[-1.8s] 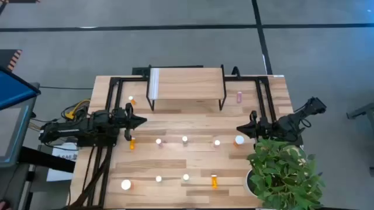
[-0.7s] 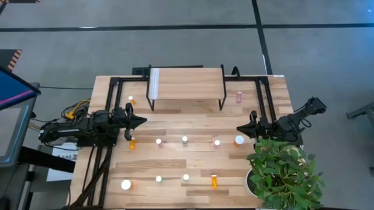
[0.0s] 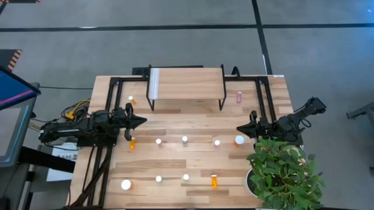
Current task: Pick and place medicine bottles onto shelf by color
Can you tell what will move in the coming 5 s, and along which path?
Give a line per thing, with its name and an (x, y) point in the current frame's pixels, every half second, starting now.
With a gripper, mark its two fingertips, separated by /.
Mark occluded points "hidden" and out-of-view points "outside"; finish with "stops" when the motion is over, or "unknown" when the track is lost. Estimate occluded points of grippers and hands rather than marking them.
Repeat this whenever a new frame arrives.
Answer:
robot's left gripper: (147, 120)/(147, 120) (147, 120)/(147, 120) (147, 120)/(147, 120) (147, 120)/(147, 120) (147, 120)/(147, 120) (147, 120)/(147, 120) (147, 120)/(147, 120) (147, 120)/(147, 120) (147, 120)/(147, 120) (147, 116)/(147, 116) (142, 108)/(142, 108)

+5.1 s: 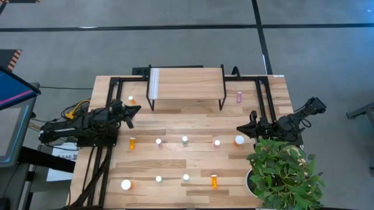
robot's left gripper: (141, 106)/(141, 106) (134, 101)/(134, 101) (132, 98)/(132, 98) (134, 94)/(134, 94) (129, 93)/(131, 93) (129, 93)/(135, 95) (125, 94)/(132, 94) (126, 96)/(133, 96) (129, 98)/(135, 99) (131, 99)/(136, 100) (133, 98)/(135, 98)

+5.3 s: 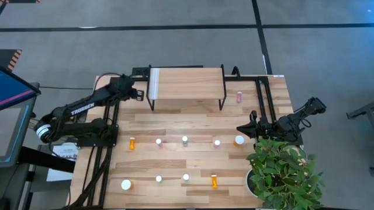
small orange medicine bottle with white cap: hidden (138, 71) (156, 70) (159, 70) (160, 69) hidden hidden hidden hidden hidden (161, 74)
robot's left gripper: (132, 90)/(135, 91) (138, 70)/(141, 71) (156, 69)/(159, 70) (158, 70)/(160, 71) (159, 68)/(161, 70) (159, 71)/(162, 72) (159, 72)/(162, 73) (158, 73)/(161, 74) (157, 72)/(162, 75) (148, 68)/(154, 72) (146, 107)/(150, 112)

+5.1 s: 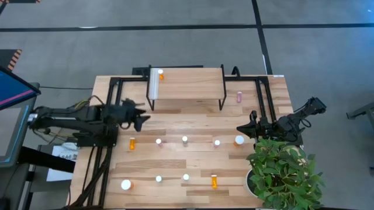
robot's left gripper: (147, 112)/(150, 117) (156, 128)/(158, 135) (159, 137)/(162, 145) (162, 141)/(163, 149) (161, 137)/(164, 143) (168, 137)/(170, 143) (169, 137)/(171, 144) (169, 130)/(172, 137) (173, 126)/(176, 133) (178, 133)/(179, 142) (179, 133)/(179, 142)
robot's right gripper: (237, 128)/(236, 127) (237, 128)/(236, 127) (237, 128)/(236, 127) (237, 128)/(236, 127) (237, 128)/(236, 127) (237, 128)/(236, 127) (237, 128)/(236, 127) (237, 128)/(236, 127) (237, 128)/(236, 127) (237, 128)/(236, 127) (243, 120)/(243, 119)

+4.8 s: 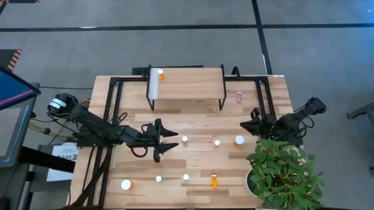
robot's left gripper: (179, 134)/(179, 143) (178, 130)/(179, 139) (177, 127)/(179, 135) (175, 121)/(178, 129) (172, 114)/(175, 122) (173, 113)/(176, 121) (173, 113)/(176, 121) (174, 115)/(177, 123) (174, 116)/(177, 124) stops
robot's right gripper: (241, 123)/(240, 122) (250, 111)/(249, 110) (253, 114)/(252, 113) (243, 110)/(243, 109) (249, 106)/(251, 105) (246, 104)/(248, 103) (240, 105)/(247, 103) (238, 98)/(244, 96) (237, 101)/(244, 99) (238, 100)/(242, 100) (242, 103)/(246, 102)

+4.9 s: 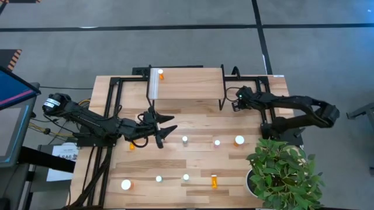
pink medicine bottle with white cap: hidden (242, 97) (234, 104) (226, 115) (219, 124) (211, 133) (210, 134) stops
robot's left gripper: (175, 117)/(177, 125) (175, 119)/(178, 128) (176, 120)/(178, 128) (176, 120)/(178, 128) (181, 122)/(182, 130) (204, 127)/(205, 137) (207, 125)/(208, 137) (207, 125)/(208, 137) (207, 126)/(208, 137) (208, 130)/(208, 136) (208, 131)/(208, 135)
robot's right gripper: (242, 103)/(246, 102) (241, 102)/(244, 101) (234, 111)/(235, 108) (225, 126)/(225, 122) (215, 135)/(215, 131) (211, 139)/(211, 134) (212, 140)/(212, 135) (209, 141)/(209, 136) stops

